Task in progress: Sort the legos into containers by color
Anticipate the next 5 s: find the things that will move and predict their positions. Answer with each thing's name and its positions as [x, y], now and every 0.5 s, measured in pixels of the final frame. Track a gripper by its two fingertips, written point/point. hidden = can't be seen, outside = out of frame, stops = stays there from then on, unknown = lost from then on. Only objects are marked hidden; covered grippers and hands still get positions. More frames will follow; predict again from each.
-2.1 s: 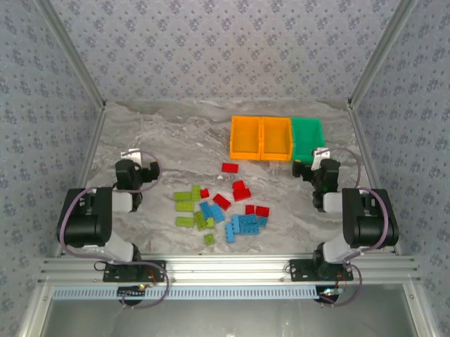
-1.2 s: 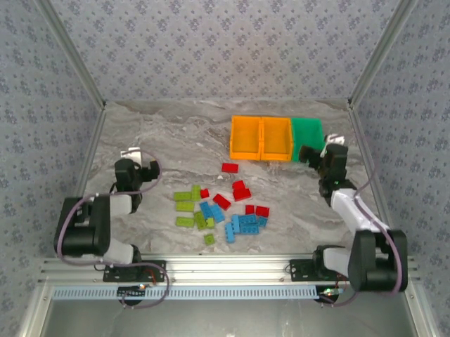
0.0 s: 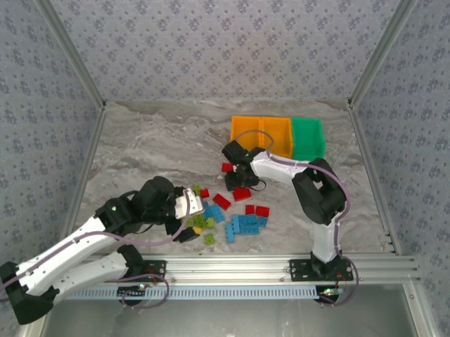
long green lego brick: hidden hidden [182, 197] [182, 197] [182, 197] [182, 197] [181, 197] [177, 197] [170, 196] [170, 198] [168, 206]
robot's left gripper: [192, 201]/[199, 229] [189, 192]/[200, 220] [183, 183]/[197, 212] [181, 182]/[196, 209] [160, 173]/[185, 174] [161, 202]/[180, 190] [171, 206]/[188, 193] [167, 203]/[177, 196] [158, 200]/[173, 190] [158, 206]/[175, 193] [159, 204]/[171, 195]
robot's right gripper: [232, 186]/[246, 183] [241, 171]/[251, 170] [302, 133]/[312, 137] [304, 131]/[317, 137] [271, 135]/[291, 139] [256, 167]/[279, 168] [254, 169]/[277, 169] [255, 170]/[278, 171] [255, 171]/[278, 171] [254, 174]/[278, 173] [255, 175]/[280, 174]

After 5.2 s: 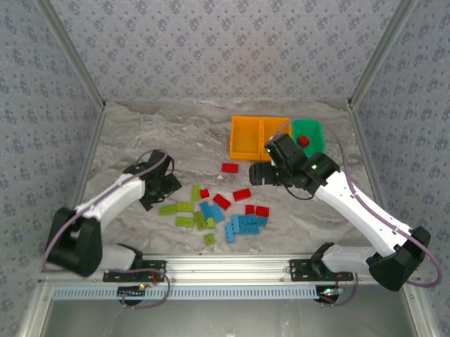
long green lego brick: [185, 206] [185, 206] [185, 203] [184, 201] [185, 200] [186, 199] [191, 192] [213, 167] [236, 142] [245, 132] [245, 132]
robot's left gripper: [154, 203]/[174, 188] [154, 219]/[176, 206] [162, 212]/[176, 203] [157, 212]/[176, 197] [176, 202]/[184, 178] [183, 209]/[188, 192] [185, 194]/[187, 189] [243, 126]/[248, 122] [233, 134]/[246, 129] [178, 162]/[201, 167] [176, 179]/[199, 190]
robot's right gripper: [255, 175]/[280, 174] [254, 176]/[279, 174] [253, 177]/[278, 175] [251, 177]/[276, 175] [248, 179]/[273, 176] [254, 176]/[280, 174] [253, 178]/[279, 175] [259, 176]/[285, 175] [266, 183]/[292, 183] [237, 193]/[262, 189] [231, 197]/[251, 193]

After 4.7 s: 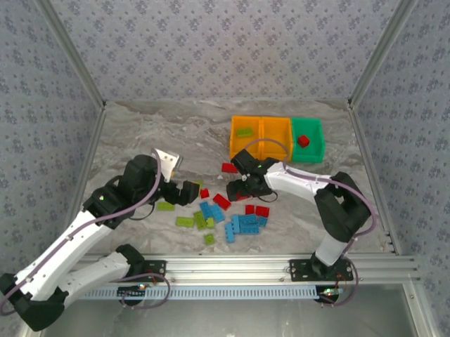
long red lego brick: [242, 194] [242, 194] hidden [276, 140] stops
small blue lego brick: [262, 222] [262, 222] [262, 222] [262, 222] [262, 222] [262, 222] hidden hidden hidden [271, 135] [269, 140]
robot's left gripper: [174, 175]/[197, 185] [177, 178]/[199, 189] [198, 186]/[213, 203] [192, 184]/[211, 198] [184, 183]/[203, 202] [191, 190]/[204, 214] [190, 189]/[203, 214] [188, 190]/[202, 215] stops
robot's right gripper: [234, 195]/[258, 191] [235, 196]/[251, 193] [257, 156]/[272, 157] [267, 131]/[286, 133] [268, 165]/[290, 167] [261, 219]/[280, 224] [260, 220]/[273, 226] [274, 208]/[279, 212] [289, 154]/[294, 157] [270, 134]/[276, 136] [268, 134]/[277, 138]

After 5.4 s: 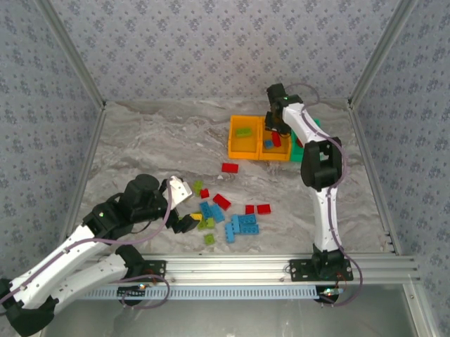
long red lego brick: [276, 139] [276, 138] [284, 129] [297, 138] [305, 147] [306, 147] [306, 147] hidden [303, 147] hidden hidden
red lego brick: [264, 209] [264, 209] [264, 209] [264, 209] [264, 209] [264, 209] hidden hidden [308, 137] hidden hidden
robot's left gripper: [186, 190]/[200, 215] [186, 190]/[200, 215] [186, 190]/[200, 215] [186, 190]/[200, 215] [186, 190]/[200, 214] [193, 195]/[204, 220] [193, 196]/[204, 220] [188, 191]/[201, 216] [184, 188]/[199, 211] [183, 176]/[206, 188] [193, 181]/[210, 203]
robot's right gripper: [272, 129]/[280, 131] [272, 137]/[279, 138] [279, 128]/[282, 129] [305, 130]/[313, 132] [281, 161]/[297, 164] [258, 213]/[280, 213] [263, 207]/[273, 207] [293, 134]/[303, 137] [301, 128]/[317, 133] [261, 181]/[283, 182] [242, 205]/[256, 204]

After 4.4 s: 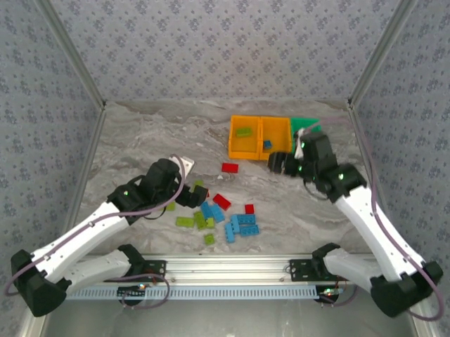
small red lego brick: [250, 209] [249, 208] [249, 206] hidden [309, 145] hidden [308, 143] stops
long green lego brick: [166, 206] hidden hidden hidden hidden [166, 206] [166, 206] [176, 195] [196, 174] [234, 147] [250, 137]
robot's left gripper: [180, 178]/[203, 189] [193, 180]/[210, 201] [194, 185]/[210, 208] [197, 186]/[214, 206] [183, 190]/[204, 192] [157, 216]/[172, 202] [157, 212]/[169, 197] [158, 213]/[165, 205] [179, 184]/[185, 180] [242, 126]/[251, 124] [218, 140]/[233, 140]
robot's right gripper: [273, 159]/[294, 163] [239, 206]/[257, 205] [248, 208]/[254, 207] [312, 134]/[318, 137] [303, 127]/[317, 133] [264, 165]/[289, 167] [260, 180]/[286, 181] [269, 177]/[296, 178] [257, 182]/[282, 182] [259, 183]/[284, 184] [254, 196]/[280, 197]

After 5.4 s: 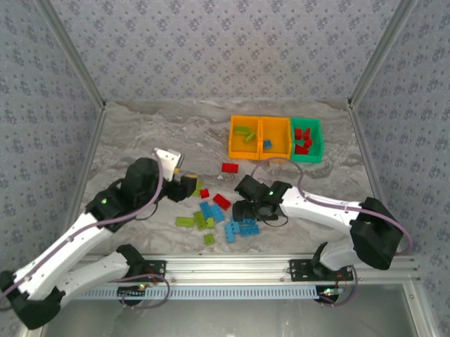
long blue lego brick: [246, 219] [246, 219] [251, 215] [257, 211] [258, 208] [259, 205] hidden hidden hidden [277, 134] [277, 134]
robot's left gripper: [179, 170]/[195, 177] [178, 178]/[196, 189] [179, 177]/[197, 189] [179, 176]/[198, 189] [177, 179]/[197, 191] [178, 180]/[200, 194] [189, 181]/[209, 194] [172, 189]/[197, 189] [183, 180]/[205, 178] [188, 185]/[201, 184] [192, 183]/[198, 182]
robot's right gripper: [239, 215]/[263, 214] [245, 217]/[261, 218] [252, 211]/[260, 212] [270, 193]/[278, 196] [247, 203]/[272, 205] [252, 207]/[264, 208] [273, 126]/[286, 130] [267, 121]/[288, 125] [236, 168]/[261, 163] [237, 179]/[263, 174] [230, 186]/[255, 181]

